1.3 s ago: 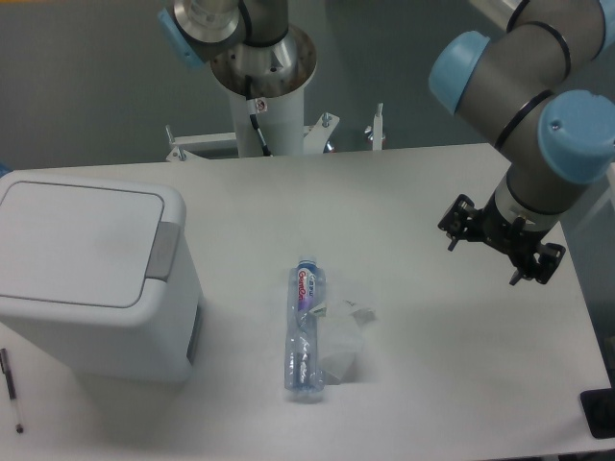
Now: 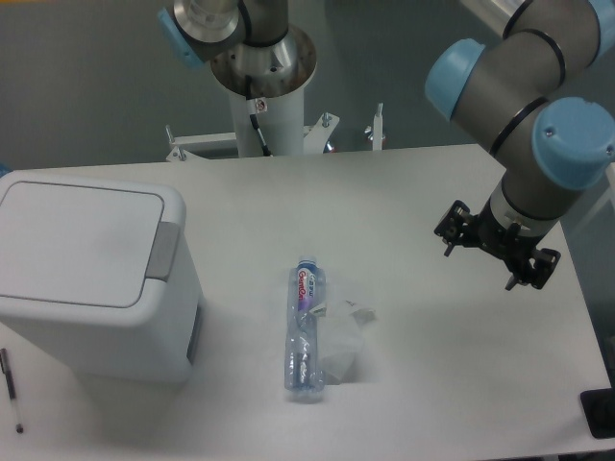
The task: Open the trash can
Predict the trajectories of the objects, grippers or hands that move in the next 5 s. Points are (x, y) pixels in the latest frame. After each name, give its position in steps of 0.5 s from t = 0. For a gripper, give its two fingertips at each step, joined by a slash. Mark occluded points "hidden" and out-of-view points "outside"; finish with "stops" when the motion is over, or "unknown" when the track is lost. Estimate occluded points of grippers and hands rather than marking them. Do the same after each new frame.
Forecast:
white trash can lid: (77, 243) (77, 243) (77, 243) (77, 243) (77, 243) (77, 243) (77, 243) (77, 243) (77, 243) (77, 243) (47, 217)
gripper: (508, 283)/(451, 252) (496, 295)/(437, 271) (478, 323)/(415, 312) (448, 332)/(385, 322) (404, 327)/(337, 319) (322, 322)/(251, 304) (277, 289)/(205, 268) (248, 280)/(177, 260) stops

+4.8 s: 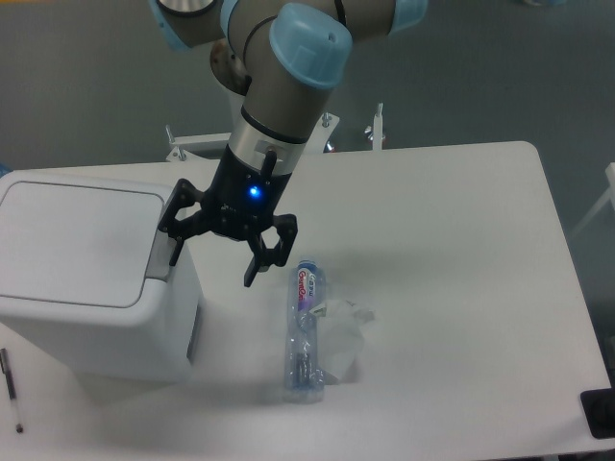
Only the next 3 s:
white trash can lid: (77, 243) (10, 184) (6, 213) stops
gripper: (245, 281)/(176, 262) (242, 281)/(174, 263) (241, 279)/(173, 260) (244, 282)/(174, 263) (365, 302)/(297, 291) (477, 314)/(412, 304) (508, 314)/(446, 294)

